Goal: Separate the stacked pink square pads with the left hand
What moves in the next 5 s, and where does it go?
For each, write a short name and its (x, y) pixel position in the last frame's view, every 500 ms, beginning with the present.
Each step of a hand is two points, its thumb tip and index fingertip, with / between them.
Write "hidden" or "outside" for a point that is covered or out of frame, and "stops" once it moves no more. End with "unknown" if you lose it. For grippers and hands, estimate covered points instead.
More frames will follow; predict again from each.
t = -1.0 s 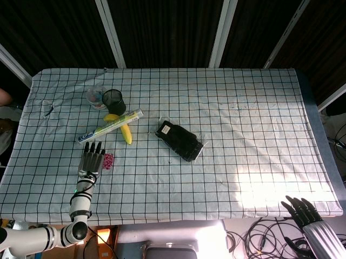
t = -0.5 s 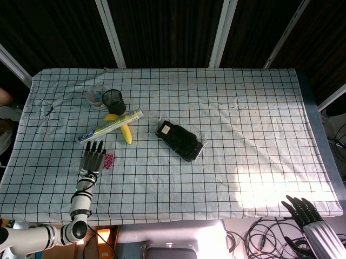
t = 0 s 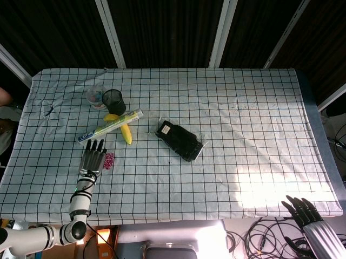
pink patterned square pad: (103, 160) (89, 165) (84, 177) stops
pink patterned square pad: (102, 161) (102, 161) (102, 161) (102, 161) (102, 161) (102, 161) (102, 161) (102, 161) (103, 161) (103, 161) (113, 175)
left robot hand: (99, 168)/(105, 149) (86, 173)/(92, 154) (82, 184)/(87, 167) (84, 186)/(90, 162) (91, 178)/(99, 152) (94, 173)/(101, 150) (95, 170)/(100, 150) (96, 170)/(102, 151) (98, 169)/(103, 151) (99, 169)/(103, 150) (107, 182)/(114, 163)

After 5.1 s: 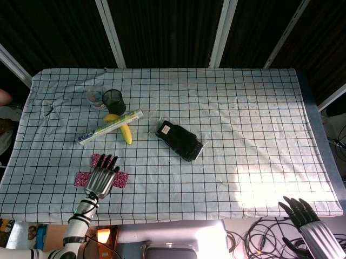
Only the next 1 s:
left robot hand: (110, 187)/(118, 167) (109, 192)/(120, 167) (95, 196)/(103, 168)

